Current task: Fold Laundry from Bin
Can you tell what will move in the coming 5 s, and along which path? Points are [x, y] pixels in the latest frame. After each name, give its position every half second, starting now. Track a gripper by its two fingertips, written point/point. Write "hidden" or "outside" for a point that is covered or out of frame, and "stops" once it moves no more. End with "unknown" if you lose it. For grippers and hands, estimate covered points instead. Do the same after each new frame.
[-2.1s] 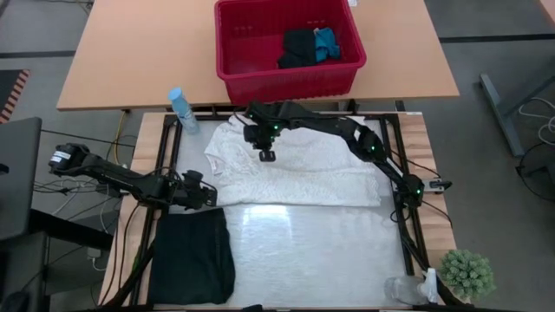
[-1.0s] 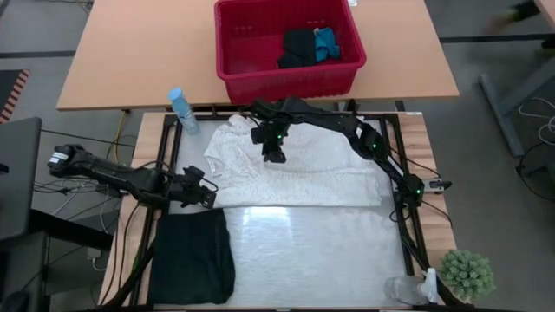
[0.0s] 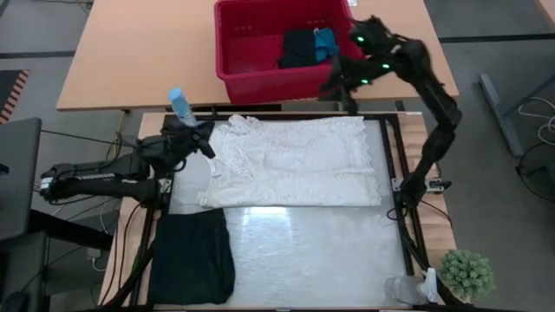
robot's left gripper: [213, 120]/[215, 121] [219, 120]/[221, 121] [227, 127]/[229, 128] [232, 132]/[234, 133] [232, 134]/[236, 137] [232, 135]/[236, 137] stops
robot's right gripper: [317, 100]/[316, 93] [319, 128]/[320, 124] [271, 138]/[272, 136] [264, 154]/[267, 151] [264, 152]/[272, 147] [262, 155]/[270, 149] [260, 160]/[267, 155] [263, 159]/[265, 158] [260, 162]/[268, 155] stops

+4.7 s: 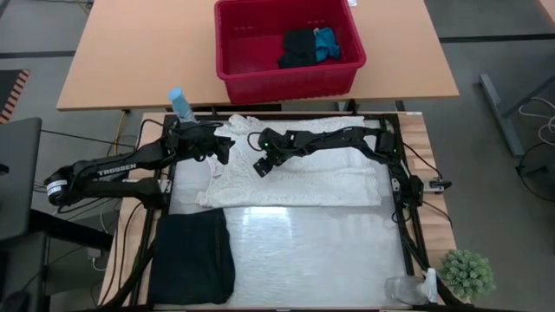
robot's left gripper: [232, 138]/[235, 141] [233, 140]/[236, 143] [233, 142]/[236, 145] [233, 143]/[236, 146] [232, 144]/[235, 147] [231, 145]/[235, 148] [231, 144]/[234, 147] [231, 144]/[234, 147] [231, 144]/[234, 147] [232, 149]/[235, 152] [230, 173]/[230, 173]
robot's right gripper: [259, 167]/[267, 161] [263, 161]/[272, 156] [265, 163]/[272, 159] [265, 161]/[266, 160] [259, 158]/[267, 153] [257, 162]/[264, 151] [255, 162]/[261, 150] [256, 163]/[261, 153] [259, 160]/[259, 160] [256, 151]/[256, 151] [257, 162]/[259, 155]

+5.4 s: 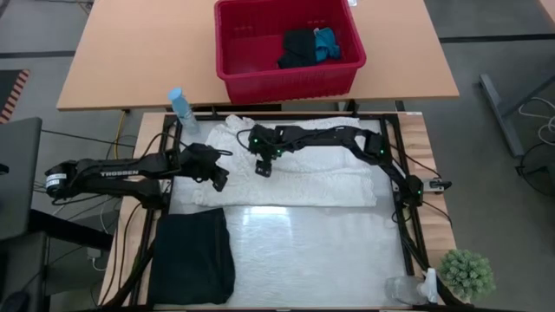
robot's left gripper: [229, 172]/[230, 172] [229, 169]/[229, 170] [228, 168]/[229, 169] [229, 178]/[230, 179] [225, 181]/[225, 181] [223, 182]/[223, 182] [222, 183]/[222, 183] [227, 186]/[227, 186] [216, 181]/[216, 181] [217, 173]/[219, 174] [213, 185]/[220, 185]
robot's right gripper: [257, 166]/[261, 152] [257, 161]/[260, 151] [259, 157]/[259, 156] [259, 151]/[259, 151] [257, 159]/[257, 159] [254, 168]/[254, 168] [254, 186]/[254, 186] [261, 191]/[261, 191] [258, 189]/[258, 189] stops

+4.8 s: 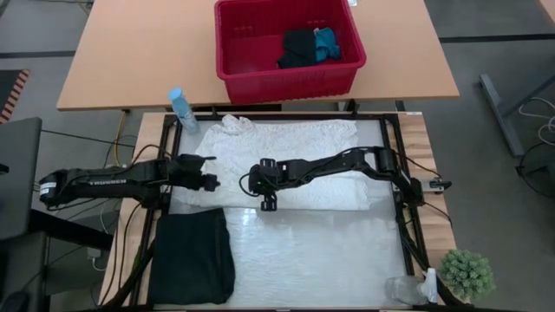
robot's left gripper: [216, 183]/[221, 184] [213, 181]/[221, 181] [219, 184]/[227, 184] [223, 184]/[224, 184] [223, 185]/[223, 185] [219, 189]/[219, 189] [216, 191]/[216, 191] [216, 192]/[217, 192] [212, 192]/[218, 195] [227, 185]/[232, 187] [227, 193]/[232, 196]
robot's right gripper: [258, 189]/[258, 188] [257, 188]/[257, 188] [256, 188]/[256, 188] [256, 188]/[256, 188] [257, 188]/[257, 188] [257, 191]/[257, 191] [257, 195]/[257, 194] [257, 196]/[257, 196] [257, 196]/[257, 195] [258, 198]/[258, 195] [266, 202]/[265, 197]

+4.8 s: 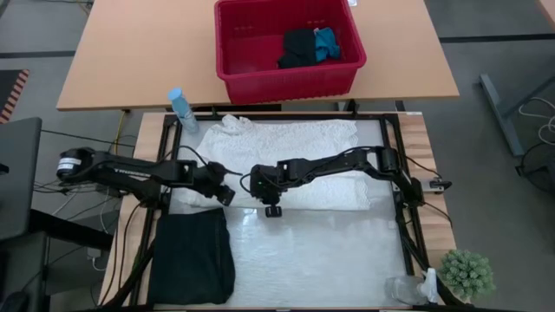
robot's left gripper: [228, 192]/[233, 195] [224, 193]/[229, 196] [222, 191]/[227, 194] [219, 195]/[224, 198] [220, 199]/[225, 202] [221, 201]/[227, 206] [219, 190]/[226, 195] [219, 133]/[227, 135] [215, 126]/[225, 129] [225, 123]/[233, 127] [219, 121]/[228, 126]
robot's right gripper: [260, 201]/[260, 197] [263, 195]/[263, 190] [250, 186]/[250, 185] [255, 180]/[255, 179] [255, 182]/[255, 181] [259, 178]/[259, 177] [275, 152]/[275, 151] [309, 121]/[311, 118] [321, 112]/[329, 108] [324, 121]/[330, 114] [326, 128]/[329, 120]

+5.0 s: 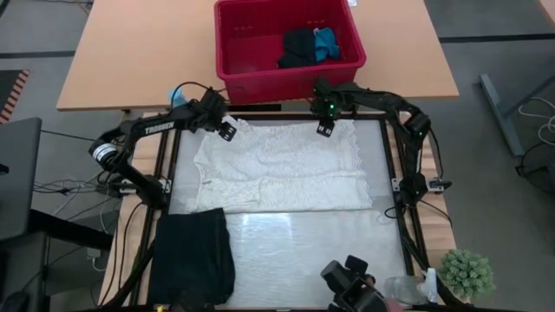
robot's left gripper: [219, 121]/[228, 126] [212, 125]/[221, 130] [215, 131]/[223, 136] [216, 132]/[223, 136] [218, 133]/[221, 135] [219, 132]/[219, 132] [220, 130]/[220, 131] [221, 130]/[221, 130] [221, 138]/[221, 138] [221, 137]/[221, 137] [224, 146]/[224, 146]
robot's right gripper: [326, 128]/[329, 120] [326, 128]/[330, 120] [326, 129]/[329, 121] [329, 132]/[332, 125] [330, 129]/[330, 128] [328, 127]/[328, 127] [332, 125]/[332, 125] [336, 127]/[336, 127] [339, 129]/[339, 129] [338, 138]/[338, 138] [338, 147]/[338, 147]

